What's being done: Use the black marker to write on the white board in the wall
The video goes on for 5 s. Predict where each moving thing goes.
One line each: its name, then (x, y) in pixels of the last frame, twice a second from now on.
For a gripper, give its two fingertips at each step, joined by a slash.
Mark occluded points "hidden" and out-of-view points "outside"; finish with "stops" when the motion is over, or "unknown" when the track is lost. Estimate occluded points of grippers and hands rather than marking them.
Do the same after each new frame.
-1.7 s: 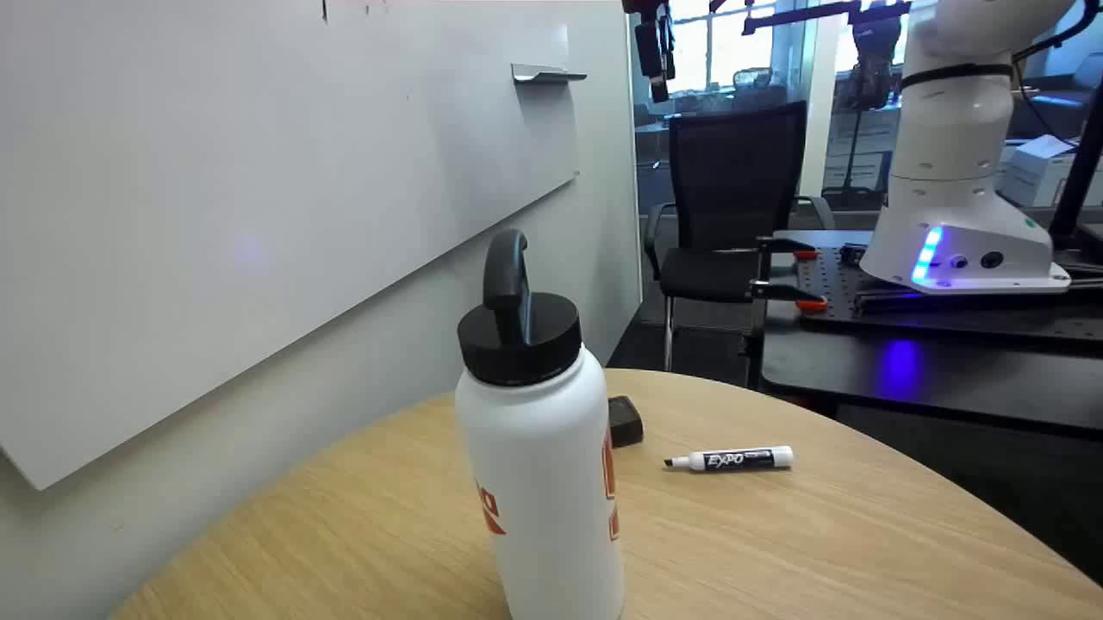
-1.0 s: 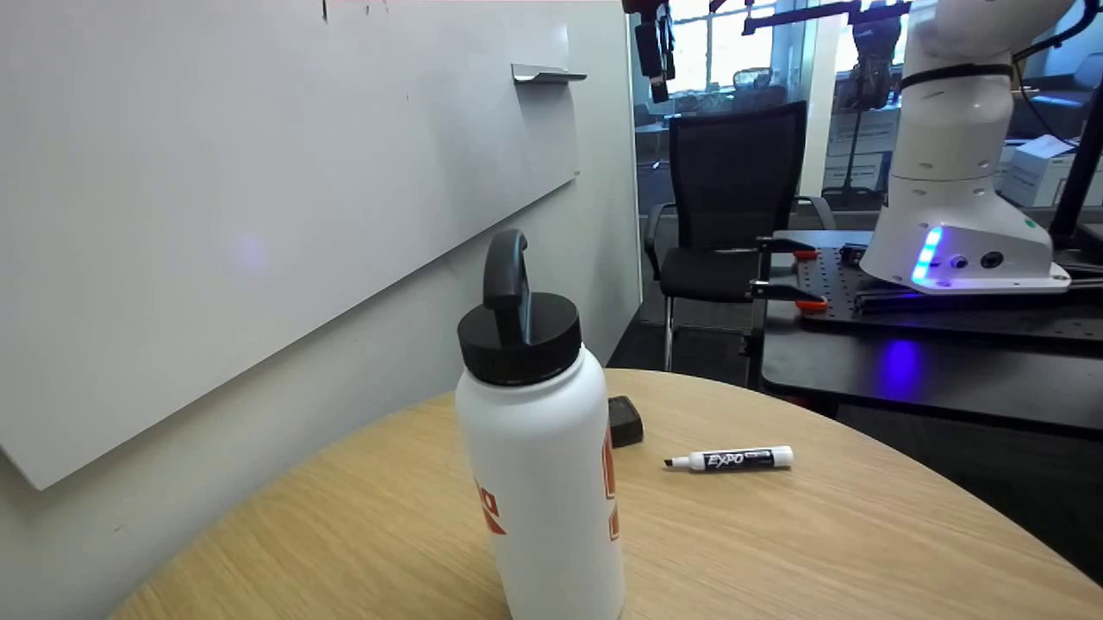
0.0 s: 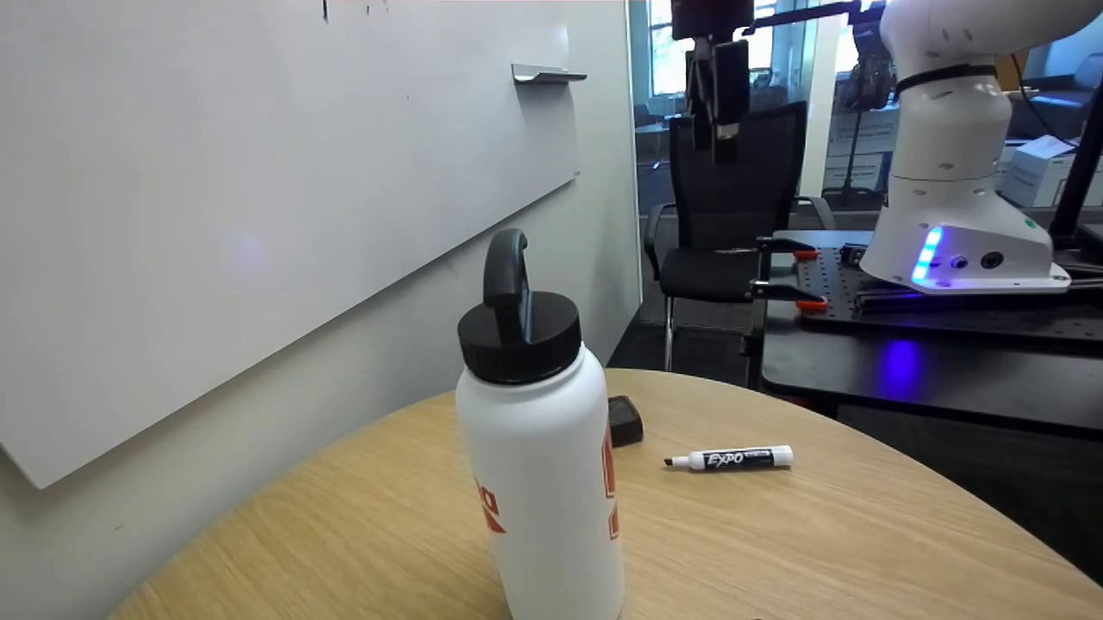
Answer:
gripper: (701, 151)/(722, 164) (700, 158)/(723, 173) (729, 239)/(762, 264) (748, 293)/(783, 328) (745, 294)/(781, 329) (750, 304)/(785, 343) (747, 330)/(788, 375) (747, 377)/(790, 430) (731, 408)/(767, 470) (723, 422)/(754, 485) (719, 427)/(746, 489)

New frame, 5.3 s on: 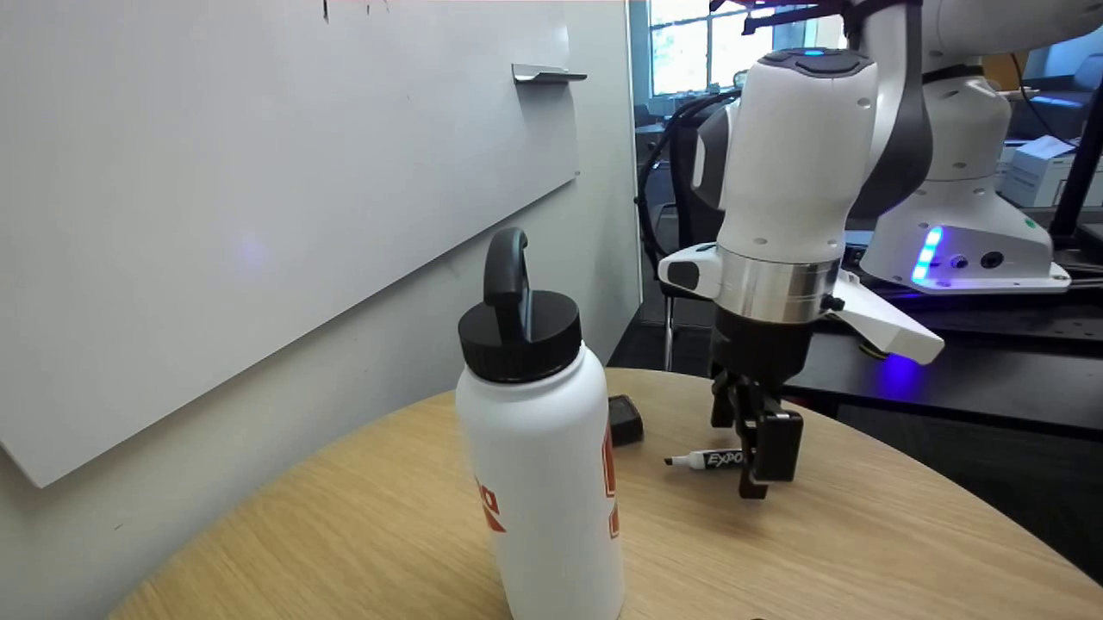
black Expo marker: (729, 460) (729, 460) (738, 459) (751, 414) (727, 327) (676, 291) (593, 132) (559, 56) (528, 25) hidden hidden
gripper: (723, 429)/(753, 493) (730, 447)/(752, 490) (740, 464)/(747, 478) (752, 411)/(760, 424) (727, 331)/(735, 341) (696, 313)/(700, 322) (591, 141)/(589, 147) (565, 59)/(562, 62) (542, 43)/(539, 47) outside outside

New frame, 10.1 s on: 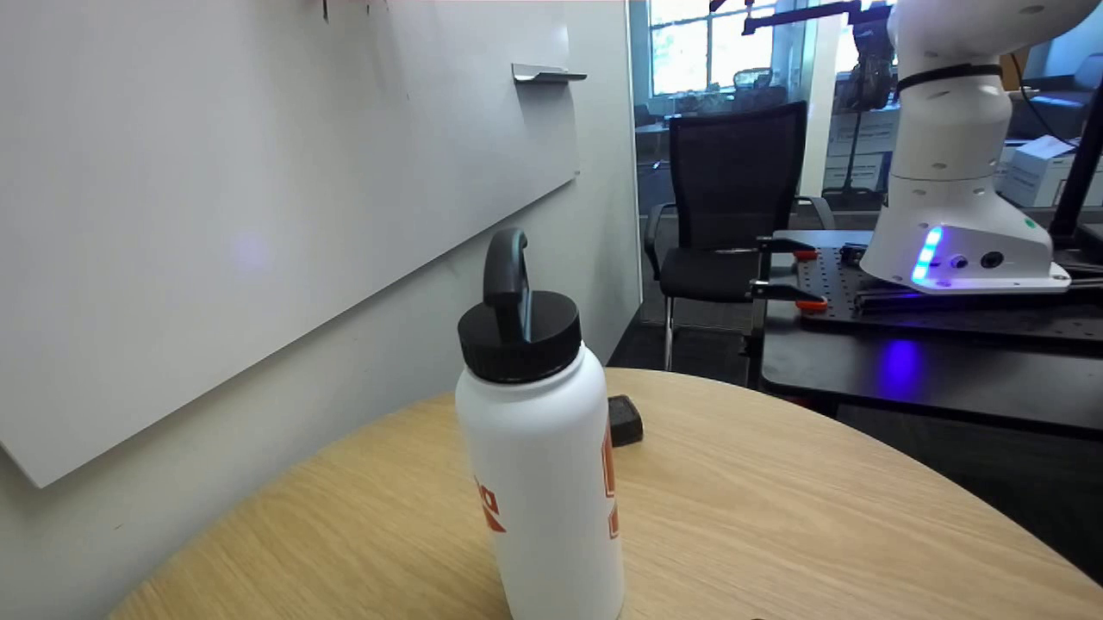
black Expo marker: hidden hidden hidden hidden (410, 0) (397, 0) (378, 0) (374, 9) (400, 25) hidden hidden
gripper: outside outside outside outside outside (411, 14)/(403, 15) (382, 4)/(373, 5) (381, 17)/(373, 19) (402, 38)/(395, 40) outside outside

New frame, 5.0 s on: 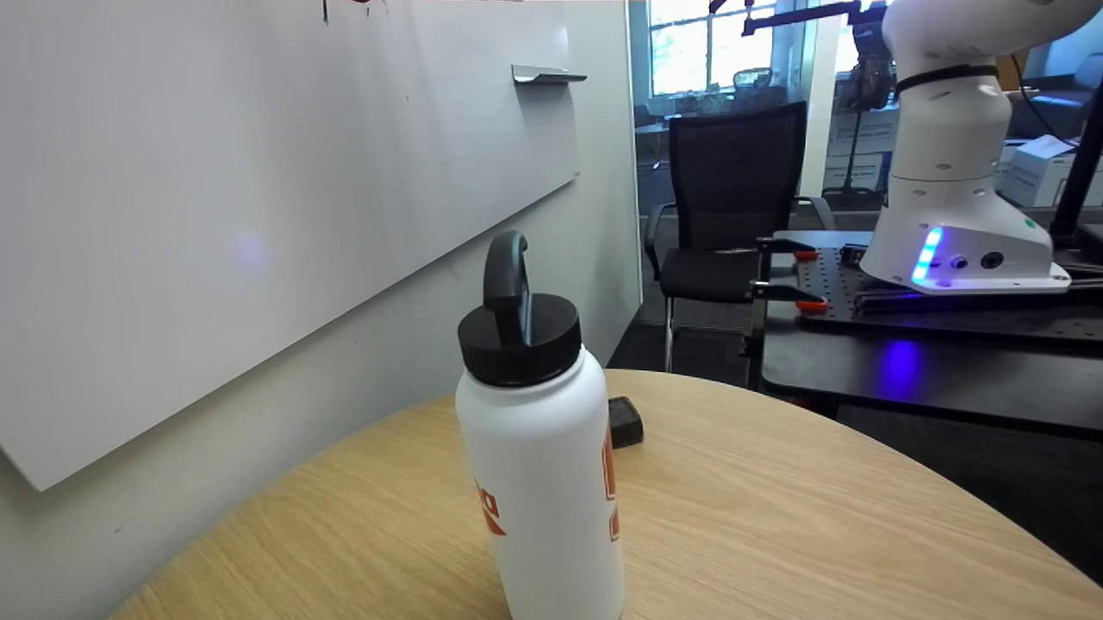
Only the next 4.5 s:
black Expo marker: hidden (519, 90) (593, 203) (607, 212) (712, 288) (755, 370) (747, 436) (752, 482) (752, 497) (750, 496)
gripper: outside (519, 86)/(523, 91) (593, 208)/(606, 213) (599, 213)/(612, 218) (700, 288)/(721, 294) (762, 385)/(786, 393) (734, 435)/(756, 443) (749, 481)/(785, 494) (721, 446)/(820, 486) (714, 331)/(820, 375)

